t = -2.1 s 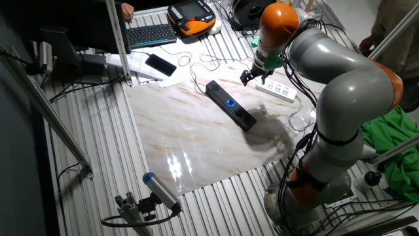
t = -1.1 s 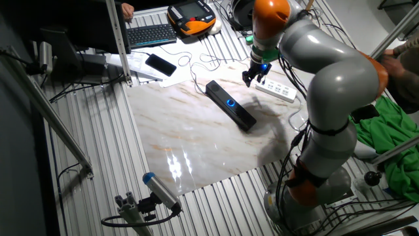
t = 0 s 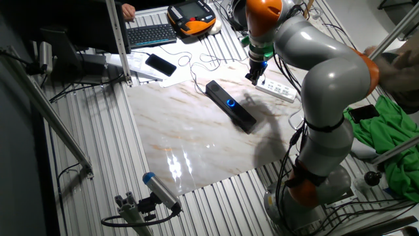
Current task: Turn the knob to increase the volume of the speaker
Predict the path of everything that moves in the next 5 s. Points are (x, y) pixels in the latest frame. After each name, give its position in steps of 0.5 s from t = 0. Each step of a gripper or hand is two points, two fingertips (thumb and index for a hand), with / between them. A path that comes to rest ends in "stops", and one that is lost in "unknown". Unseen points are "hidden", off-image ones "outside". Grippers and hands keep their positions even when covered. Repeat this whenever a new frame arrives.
hand on the left: (135, 13)/(133, 18) (134, 13)/(133, 18) (141, 11)/(138, 17) (160, 12)/(158, 15) stops
gripper: (253, 85)/(253, 85) (254, 85)/(254, 85) (254, 85)/(254, 85) (253, 85)/(253, 85) (253, 85)/(253, 85) (253, 85)/(253, 85) (246, 86)/(249, 84) (235, 91)/(242, 86) (232, 95)/(238, 90) (230, 100)/(236, 95) (228, 102)/(234, 97)

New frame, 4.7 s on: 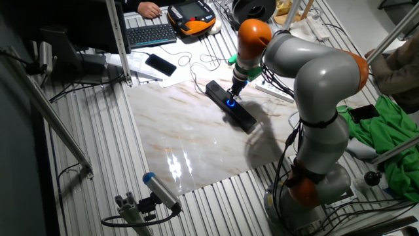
hand on the right: outside outside outside outside (404, 35)/(398, 38) outside outside outside outside outside (387, 74)/(384, 80)

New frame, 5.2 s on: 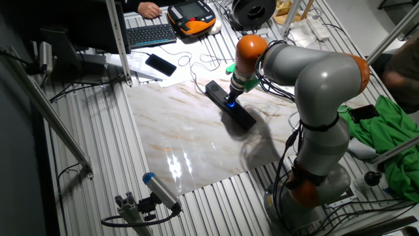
black smartphone: (363, 113) (363, 113) (367, 111) (371, 109) (375, 108) (375, 104) (375, 100) stops
hand on the right: (387, 74)/(384, 80) (369, 103)/(367, 114) (370, 104)/(366, 111) (371, 105)/(365, 108) (371, 106)/(364, 106) (369, 104)/(364, 106) stops

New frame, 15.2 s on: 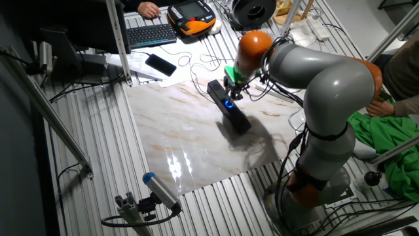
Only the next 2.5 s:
hand on the left: (160, 12)/(158, 16) (159, 11)/(157, 15) (159, 9)/(156, 13) (157, 14)/(156, 20) (156, 20)/(156, 28) (160, 23)/(161, 30)
gripper: (224, 94)/(227, 100) (226, 91)/(226, 92) (224, 88)/(224, 88) (225, 88)/(225, 88) (230, 90)/(230, 90) (232, 93)/(232, 93)

